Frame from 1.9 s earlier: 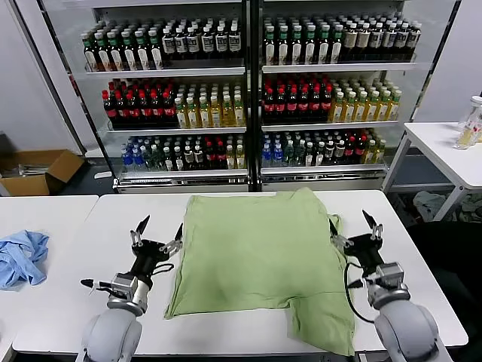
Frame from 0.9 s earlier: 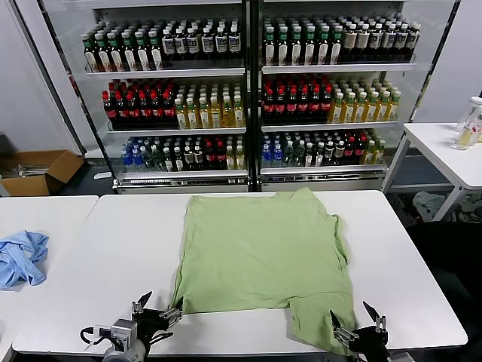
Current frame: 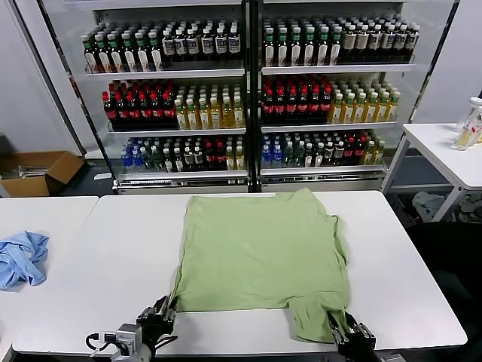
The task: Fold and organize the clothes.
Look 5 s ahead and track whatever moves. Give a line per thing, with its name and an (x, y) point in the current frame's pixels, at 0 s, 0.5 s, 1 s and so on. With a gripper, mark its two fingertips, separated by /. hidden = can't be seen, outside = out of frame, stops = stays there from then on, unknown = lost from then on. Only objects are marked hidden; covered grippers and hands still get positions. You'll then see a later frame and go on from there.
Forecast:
light green shirt: (264, 259) (262, 260) (255, 270) (252, 271) (252, 260) (252, 252) stops
robot's left gripper: (170, 303)/(177, 303) (172, 303)/(174, 303) (155, 311)/(157, 311) (151, 304)/(153, 304) (160, 274)/(162, 274) (167, 254)/(169, 254) (164, 255)/(170, 256) (145, 257)/(168, 258) (152, 274)/(180, 275) (157, 274)/(173, 275) (164, 279)/(166, 279)
robot's right gripper: (333, 318)/(326, 319) (331, 313)/(329, 313) (332, 323)/(330, 324) (331, 298)/(328, 299) (327, 268)/(325, 268) (319, 255)/(317, 256) (321, 258)/(312, 259) (344, 268)/(318, 272) (343, 284)/(313, 286) (333, 286)/(318, 286) (328, 291)/(326, 291)

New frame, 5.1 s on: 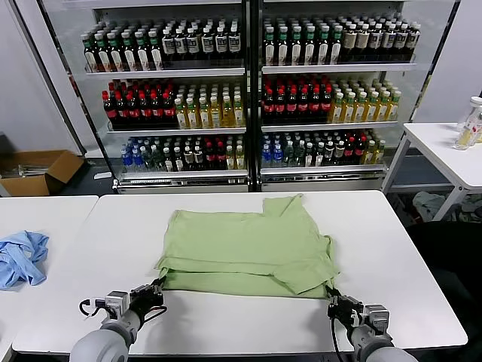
light green shirt: (250, 253) (243, 271) (240, 278) (240, 278) (240, 278) (240, 278) (239, 278) (238, 278) (237, 278) (237, 281) (239, 288)
robot's left gripper: (162, 282)/(164, 282) (151, 307)/(153, 308) (135, 301)/(150, 303) (135, 259)/(165, 262) (144, 231)/(171, 235) (148, 228)/(172, 232) (141, 230)/(165, 234) (152, 234)/(168, 237) (163, 235)/(165, 235) (154, 230)/(155, 230) (153, 253)/(154, 253)
robot's right gripper: (329, 292)/(327, 293) (326, 308)/(324, 308) (341, 292)/(323, 295) (338, 240)/(309, 242) (316, 208)/(290, 208) (309, 203)/(285, 203) (302, 210)/(279, 209) (292, 212)/(282, 212) (289, 213)/(287, 213) (298, 211)/(296, 211) (310, 232)/(308, 232)

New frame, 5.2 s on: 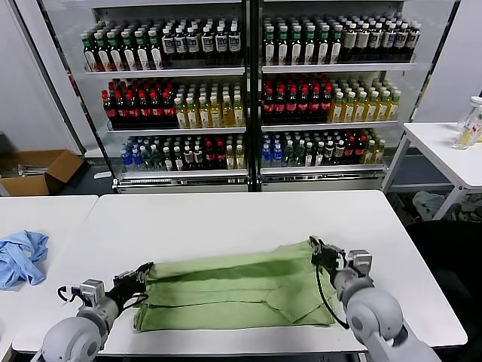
light green shirt: (240, 290) (238, 292) (237, 293) (237, 294) (238, 294) (209, 294) (171, 292) (174, 291) (187, 291) stops
robot's left gripper: (152, 263)/(153, 263) (151, 281)/(153, 282) (136, 269)/(156, 272) (131, 289)/(162, 287) (147, 290)/(161, 288) (136, 282)/(138, 282) (59, 259)/(62, 258) (160, 263)/(162, 263) (208, 262)/(211, 261) (162, 258)/(183, 256) (128, 283)/(158, 279)
robot's right gripper: (311, 245)/(309, 245) (312, 271)/(309, 272) (326, 269)/(305, 272) (334, 267)/(301, 272) (337, 267)/(303, 272) (342, 262)/(307, 268) (347, 258)/(312, 264) stops

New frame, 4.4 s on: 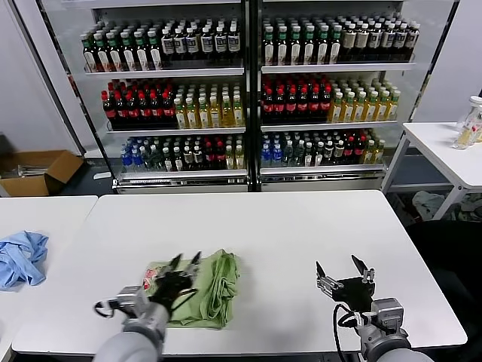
light green shirt: (190, 292) (190, 292) (190, 292) (176, 291) (112, 284) (92, 278) (161, 276) (187, 276) (189, 275) (200, 268) (212, 262)
robot's left gripper: (181, 255)/(198, 253) (129, 279)/(160, 276) (136, 286)/(157, 282) (147, 284)/(151, 283) (57, 256)/(59, 256) (101, 254)/(103, 253) (207, 254)/(210, 253) (185, 230)/(207, 230) (115, 230)/(151, 232) (105, 228)/(142, 230) (101, 226)/(139, 229)
robot's right gripper: (351, 259)/(316, 264) (349, 259)/(315, 265) (348, 259)/(314, 265) (349, 257)/(315, 263) (350, 256)/(316, 261) (351, 259)/(316, 264) (351, 257)/(317, 262) (325, 251)/(293, 255) (254, 262)/(226, 268) (230, 273)/(214, 276) (237, 254)/(235, 255)

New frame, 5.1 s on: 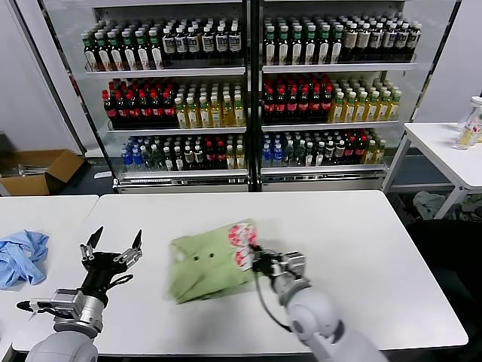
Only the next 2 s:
light green shirt: (214, 261) (233, 260) (252, 260) (263, 259) (263, 259)
robot's left gripper: (103, 227)/(140, 229) (121, 230)/(156, 234) (129, 225)/(164, 230) (136, 217)/(169, 223) (144, 212)/(176, 219)
robot's right gripper: (250, 247)/(248, 248) (301, 251)/(296, 252) (344, 228)/(320, 232) (377, 205)/(345, 211) (384, 200)/(351, 208)

